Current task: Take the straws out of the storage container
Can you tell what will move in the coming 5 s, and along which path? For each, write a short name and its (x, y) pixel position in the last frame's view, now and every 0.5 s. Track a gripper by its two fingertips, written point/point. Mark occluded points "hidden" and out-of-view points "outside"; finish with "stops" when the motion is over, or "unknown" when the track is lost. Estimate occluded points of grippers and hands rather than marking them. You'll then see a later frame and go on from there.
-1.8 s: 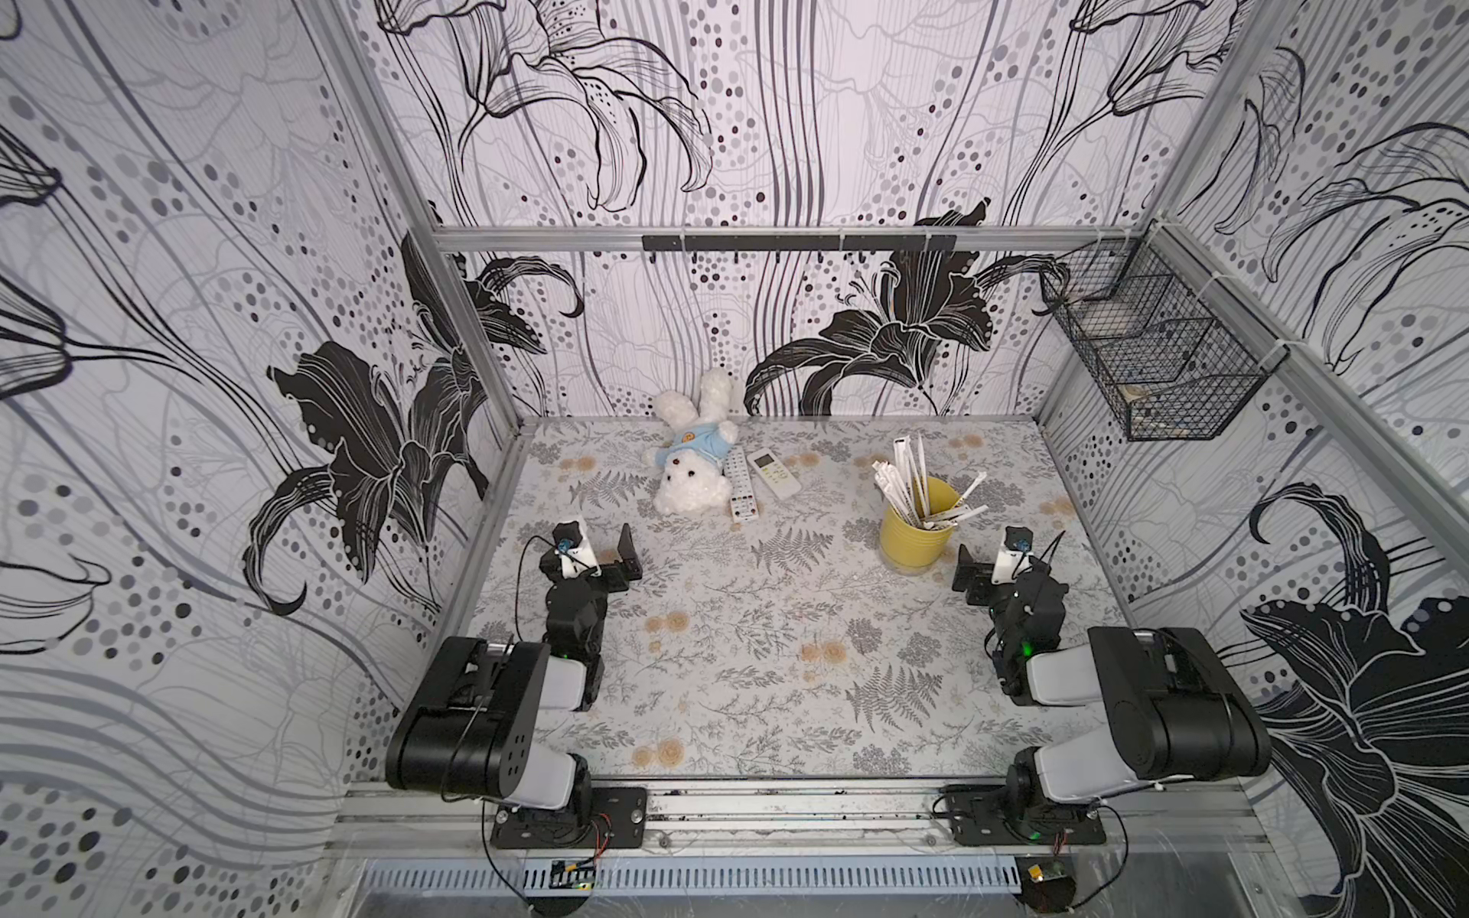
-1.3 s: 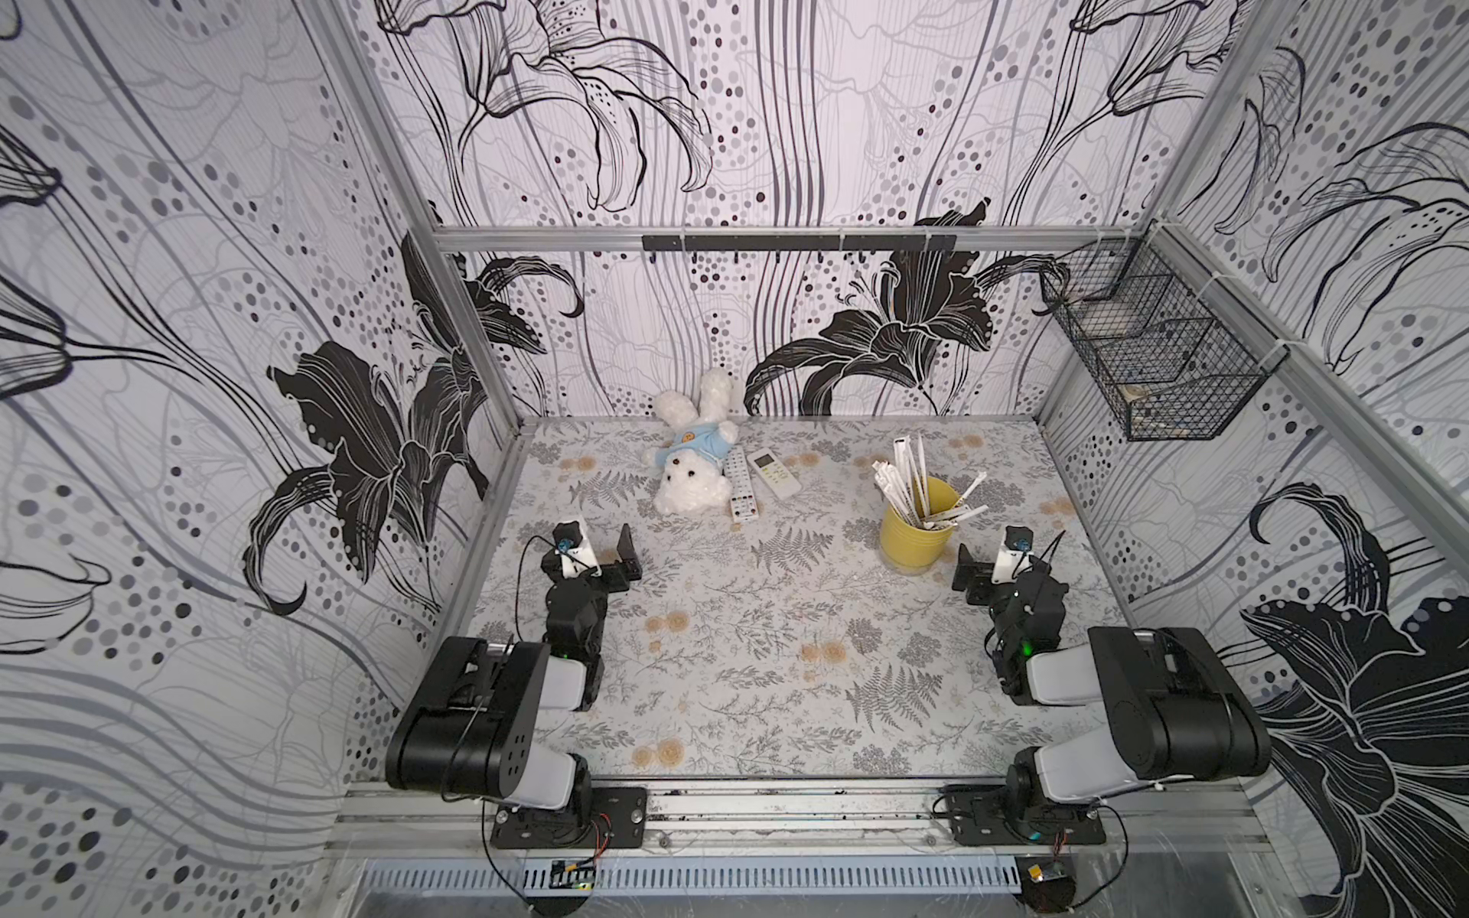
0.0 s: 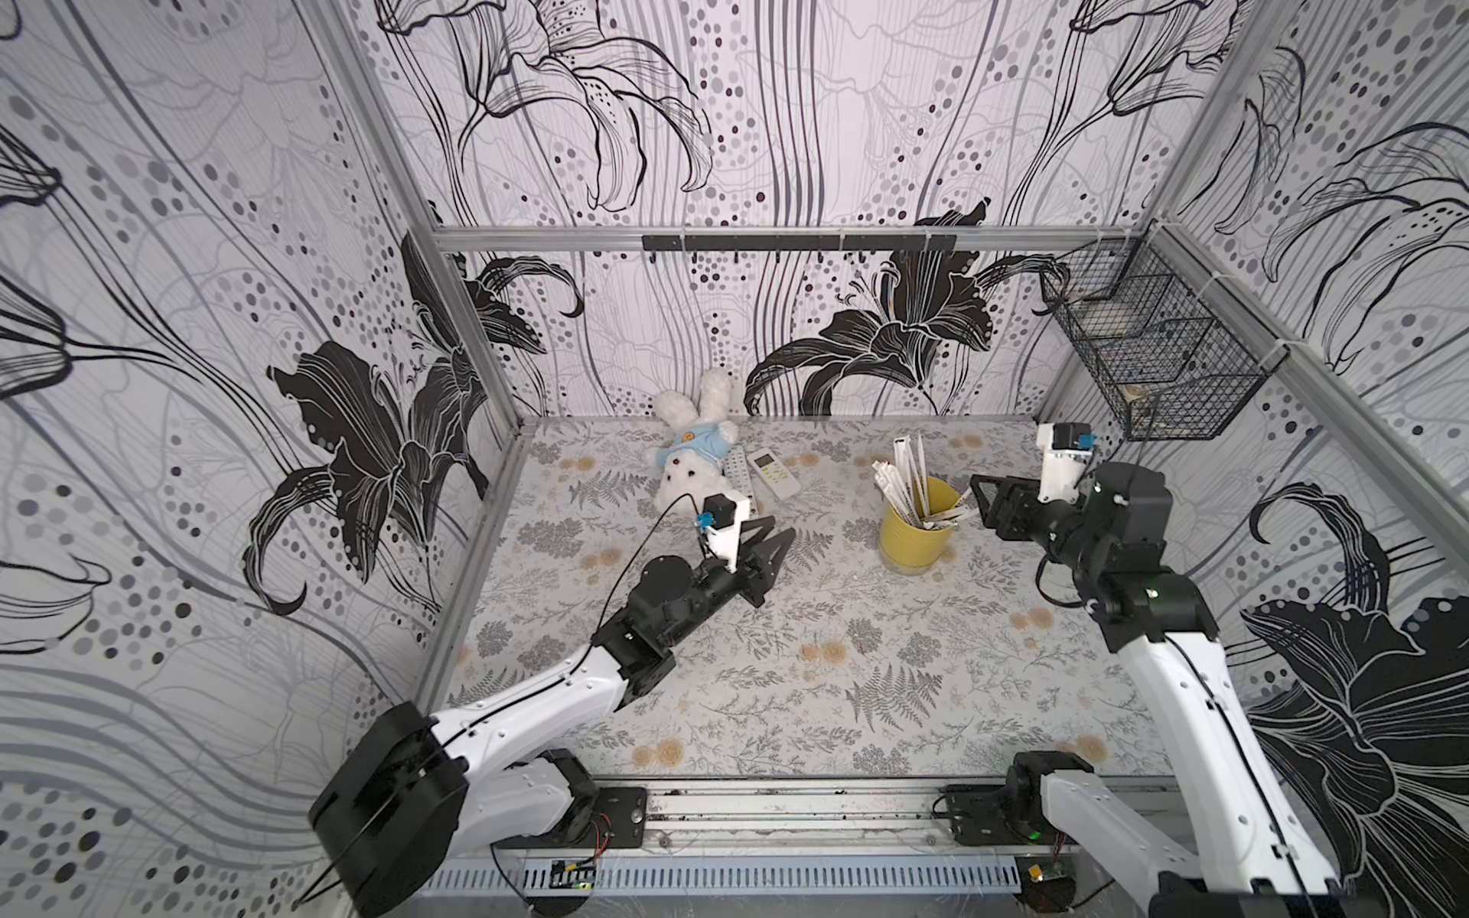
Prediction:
white wrapped straw: (923, 489) (923, 489) (923, 489) (921, 491) (923, 493) (930, 490) (928, 477) (890, 476) (800, 545) (729, 587) (695, 601)
robot's left gripper: (777, 523)/(795, 535) (856, 518)/(871, 533) (869, 517)/(883, 533) (873, 525)/(886, 541) (877, 522)/(890, 537) (886, 506)/(900, 521) (879, 501)/(893, 516) (848, 505)/(864, 520) (760, 546)/(779, 555) (689, 591)/(709, 592) (684, 600)/(703, 601)
robot's right gripper: (974, 479)/(1007, 480) (935, 439)/(955, 438) (922, 438)/(940, 434) (915, 450)/(923, 448) (920, 446)/(922, 445) (931, 430)/(932, 430) (938, 386)/(939, 386) (910, 356)/(911, 355) (794, 486)/(794, 485) (715, 527)/(716, 527) (685, 541)/(685, 541)

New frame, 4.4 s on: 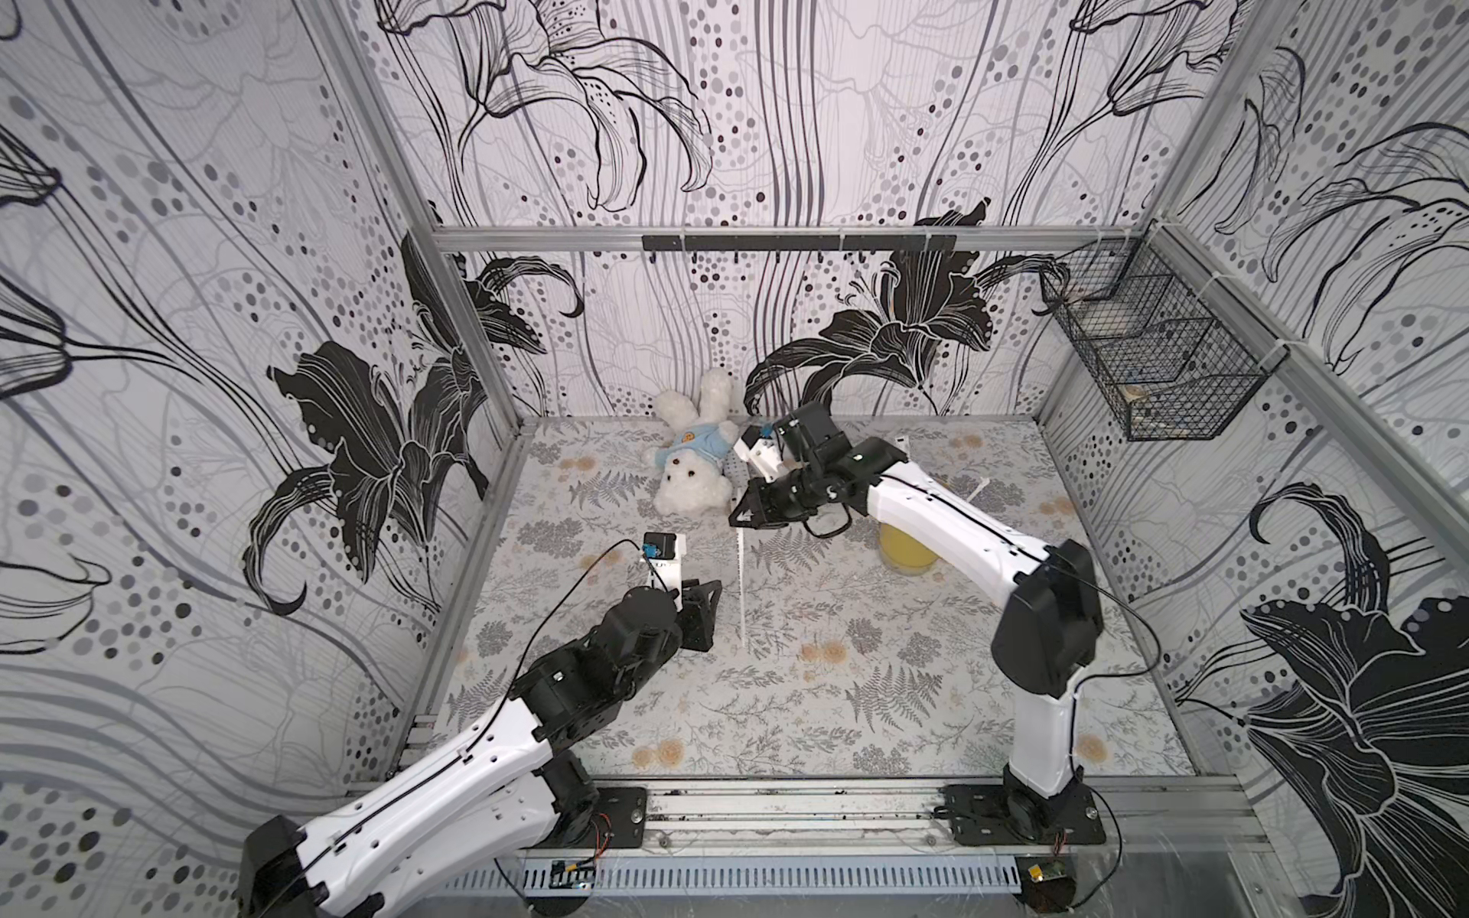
white wrapped straw: (741, 583) (695, 599) stops
robot's left gripper: (704, 587)/(724, 590) (683, 596)/(702, 597) (686, 600)/(704, 601) (687, 599)/(705, 600) (685, 597)/(704, 598) (695, 588)/(712, 592) (786, 547)/(802, 557) (869, 516)/(883, 525) (887, 505)/(901, 513) stops
robot's right gripper: (731, 518)/(732, 518) (688, 537)/(688, 537) (686, 553)/(687, 554) (686, 558)/(693, 559) (692, 566)/(699, 567) (699, 519)/(707, 519) (827, 436)/(835, 436) (858, 453)/(874, 452) (882, 454)/(905, 452) stops

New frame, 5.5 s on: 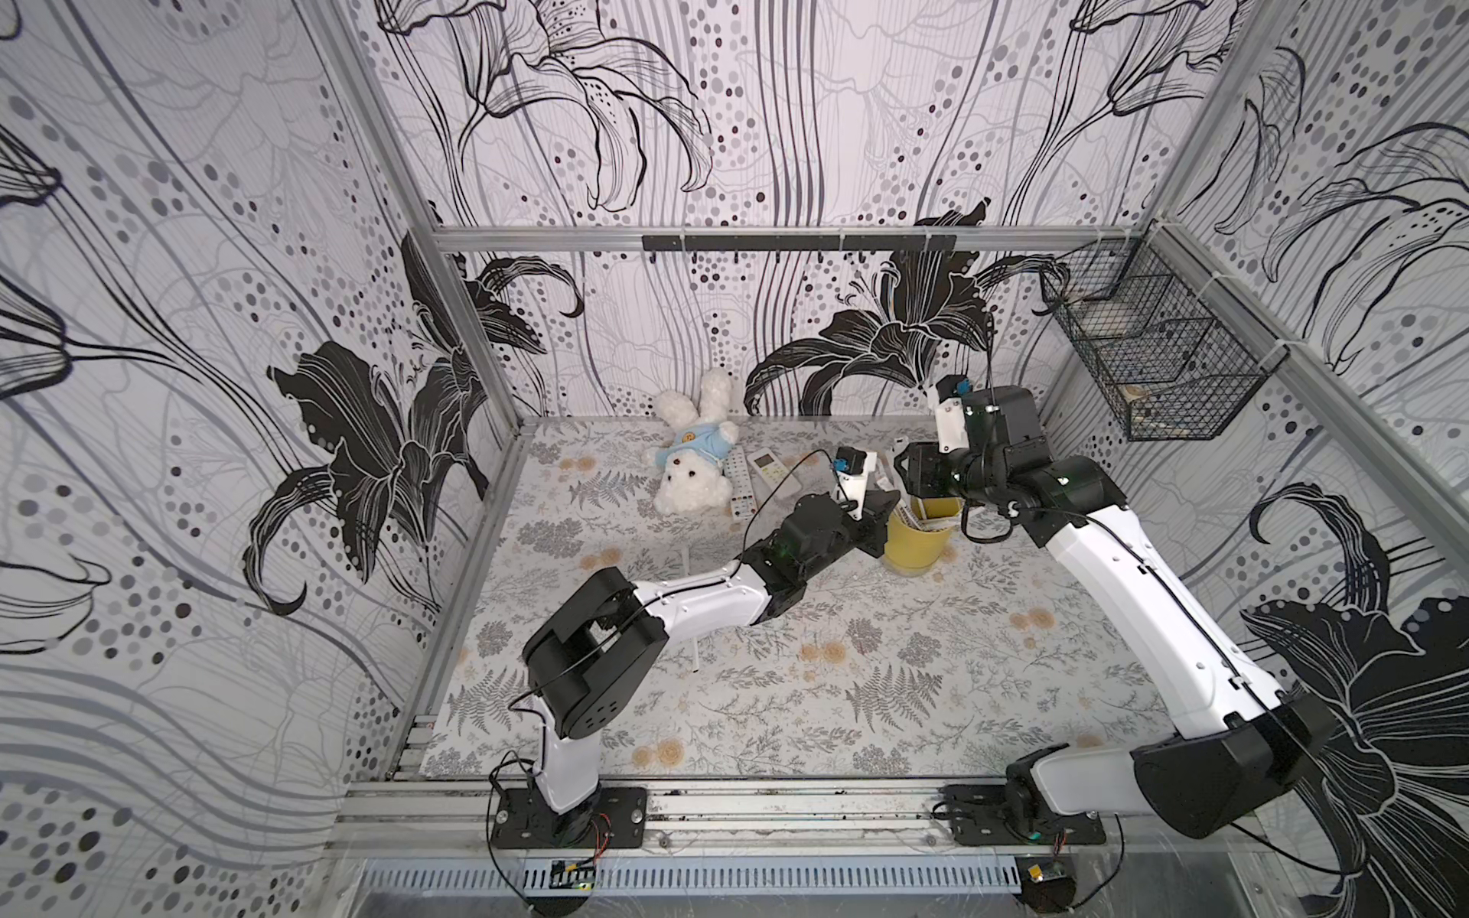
white wrapped straw: (902, 507) (900, 500) (891, 496) (872, 491) (813, 531) (754, 571) (706, 604) (688, 607) stops
robot's left gripper: (893, 493)/(894, 493) (889, 482)/(890, 482) (878, 465)/(880, 466) (846, 460)/(847, 461) (751, 487)/(752, 488) (708, 539)/(709, 539) (704, 551)/(705, 551) (694, 549)/(703, 549) (674, 564)/(689, 563) (680, 601)/(703, 599) (680, 608)/(704, 606)
robot's right gripper: (896, 460)/(925, 458) (908, 464)/(938, 463) (911, 463)/(940, 461) (898, 451)/(925, 448) (814, 499)/(835, 491) (781, 544)/(799, 538) (767, 559)/(783, 554) (766, 563)/(783, 558) (763, 566)/(780, 560) (758, 574)/(774, 568) (757, 575)/(773, 570)

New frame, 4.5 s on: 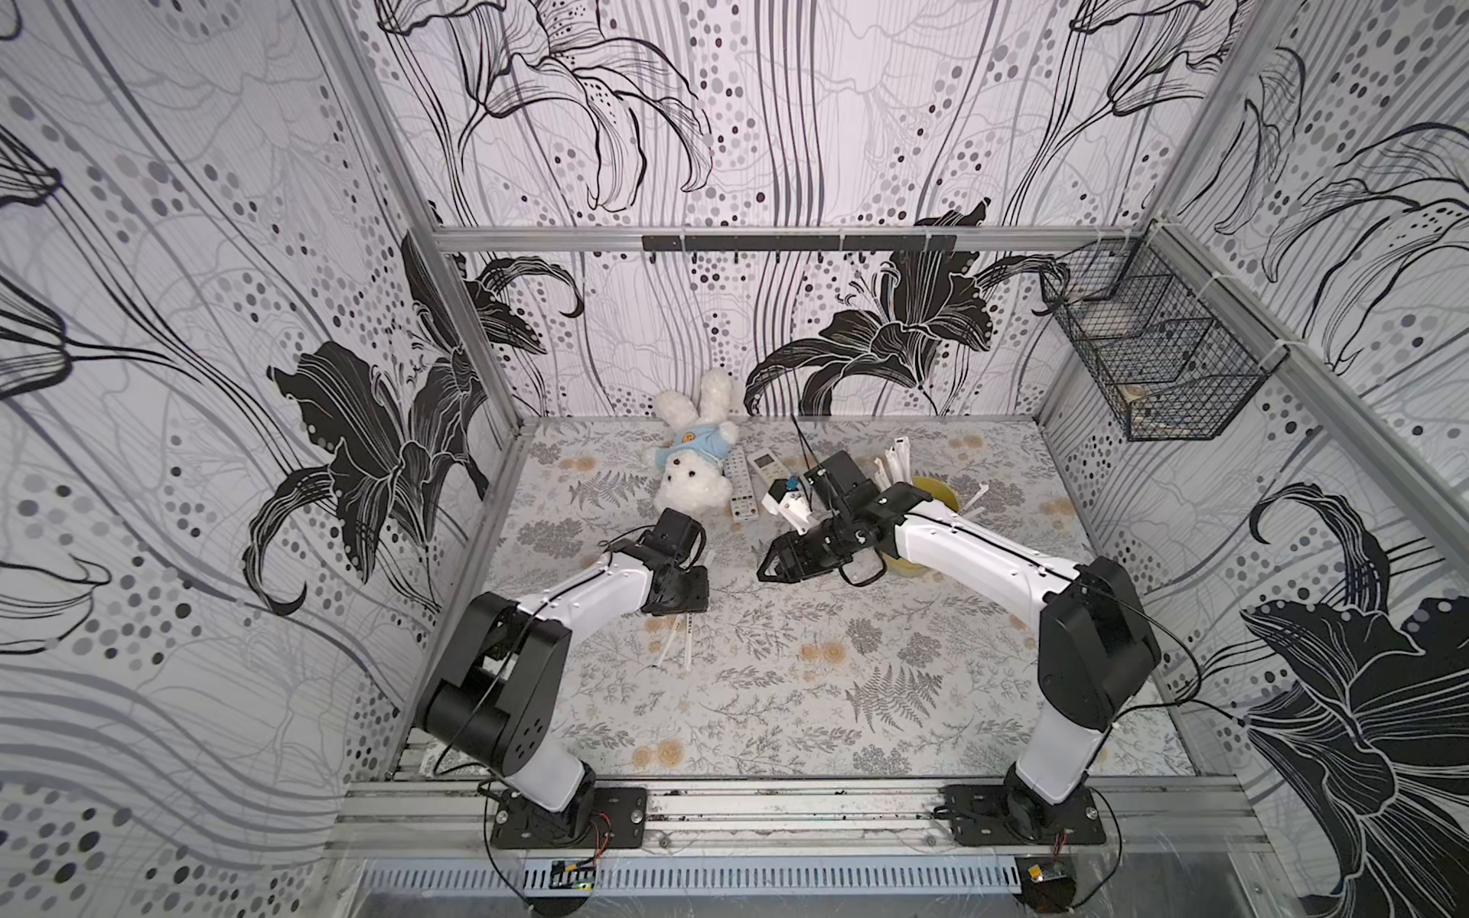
white wrapped straw: (911, 491) (911, 491) (911, 491) hidden hidden (911, 491) (911, 491) (911, 491) (914, 492) (921, 492) (935, 473)
robot's left gripper: (680, 601)/(703, 599) (680, 608)/(704, 606) (690, 612)/(710, 611) (690, 614)/(709, 613) (741, 535)/(762, 539) (825, 514)/(843, 526) (858, 509)/(873, 522) (864, 509)/(880, 522) (865, 512)/(880, 524) (874, 510)/(888, 522) (885, 514)/(898, 527)
robot's right gripper: (758, 574)/(774, 568) (757, 575)/(773, 570) (757, 576)/(773, 570) (759, 576)/(775, 570) (795, 506)/(810, 498) (901, 466)/(918, 462) (904, 464)/(921, 461) (902, 468)/(912, 467) (911, 462)/(912, 462) (931, 445)/(932, 445) (966, 400)/(966, 400)

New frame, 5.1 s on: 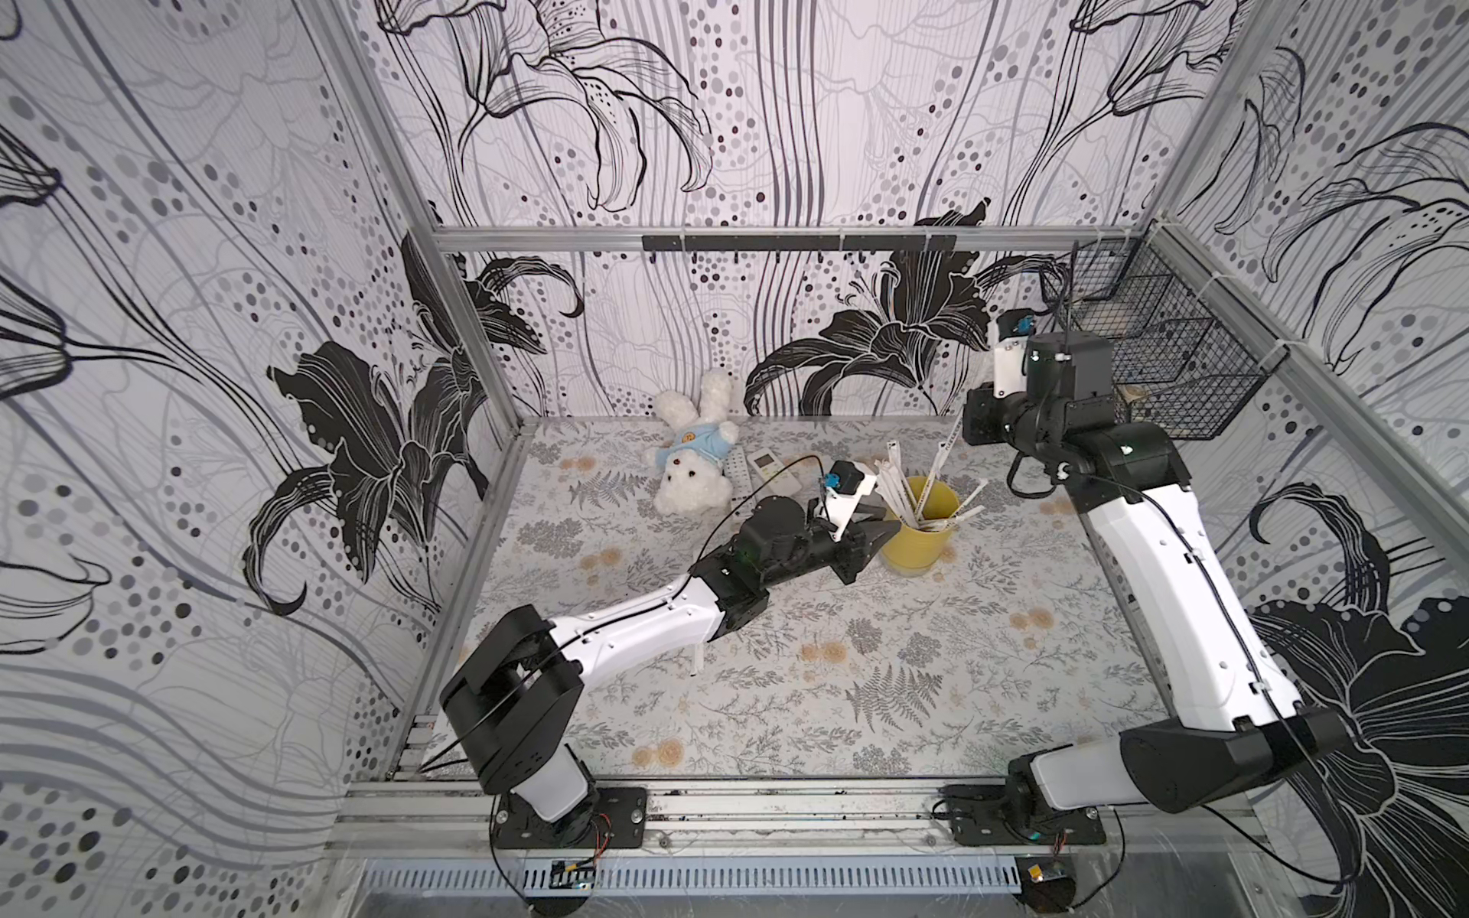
white wrapped straw: (939, 466) (860, 500) (780, 535) (735, 571) (720, 593) (713, 606) stops
robot's left gripper: (886, 513)/(899, 526) (860, 517)/(874, 528) (753, 568)/(770, 574) (691, 587)/(706, 587) (691, 598)/(705, 597) (685, 601)/(699, 600) (686, 599)/(700, 598) (686, 599)/(700, 598) (685, 594)/(699, 593) (728, 540)/(743, 542) (850, 497)/(866, 507)
robot's right gripper: (975, 394)/(976, 394) (906, 400)/(907, 400) (790, 492)/(790, 492) (738, 532)/(738, 532) (725, 551)/(725, 551) (718, 561)/(719, 561) (715, 563)/(717, 563) (712, 562)/(718, 563) (710, 553)/(717, 554) (776, 450)/(784, 449) (898, 460)/(914, 460)

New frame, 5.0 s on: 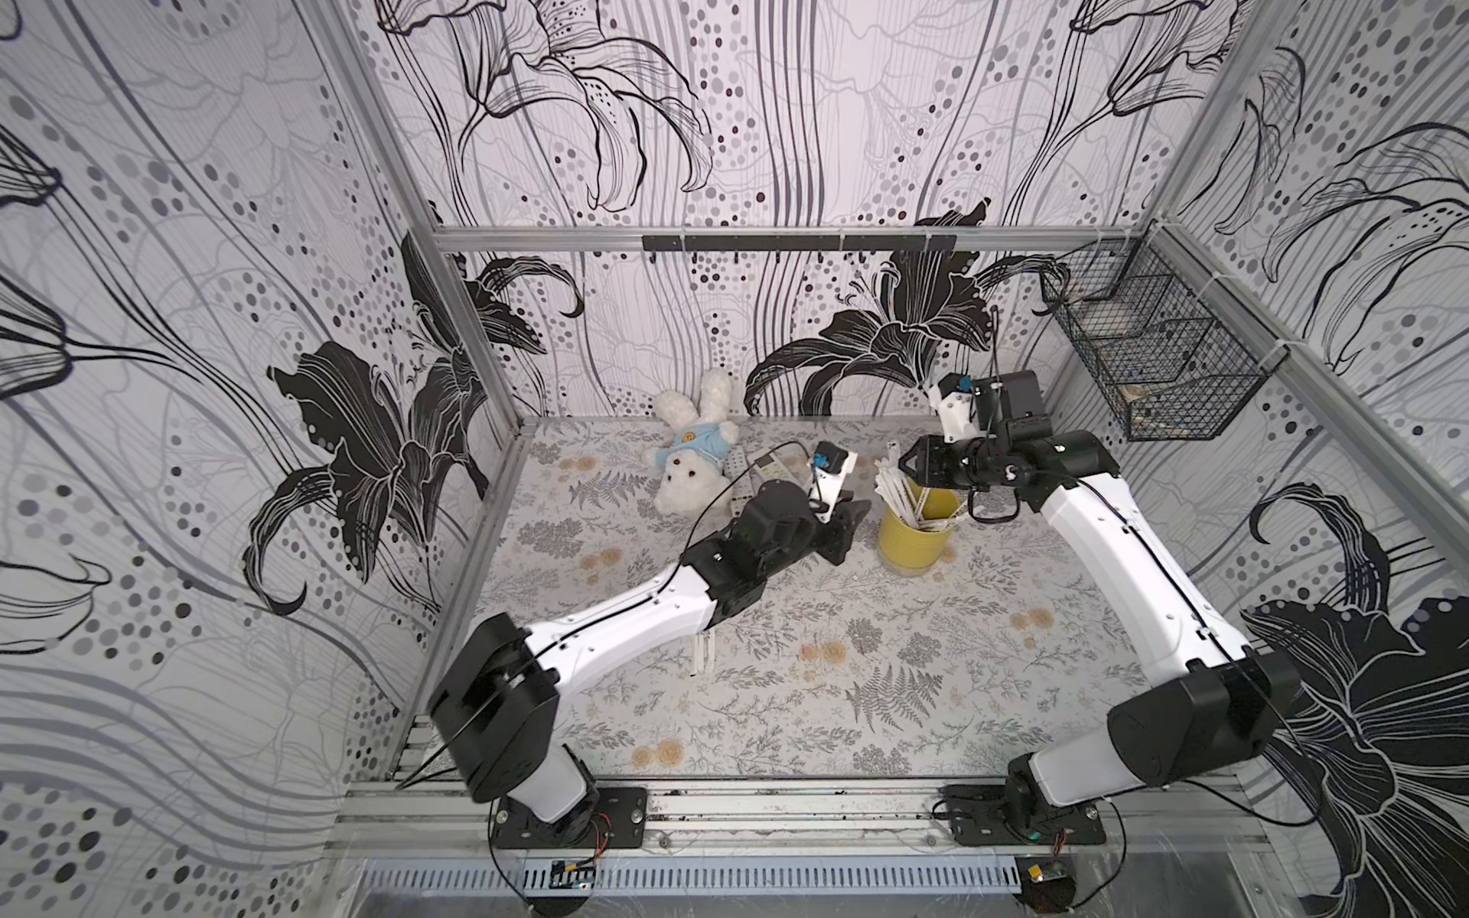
robot's left gripper: (850, 497)/(866, 507) (920, 456)/(936, 464) (915, 466)/(930, 473) (918, 470)/(930, 476) (918, 468)/(931, 474) (920, 465)/(931, 470) (923, 467)/(931, 471) (930, 470)/(931, 470) (925, 462)/(943, 472) (934, 466)/(949, 474) (938, 445)/(953, 453)
robot's right gripper: (898, 460)/(914, 460) (950, 467)/(971, 470) stops

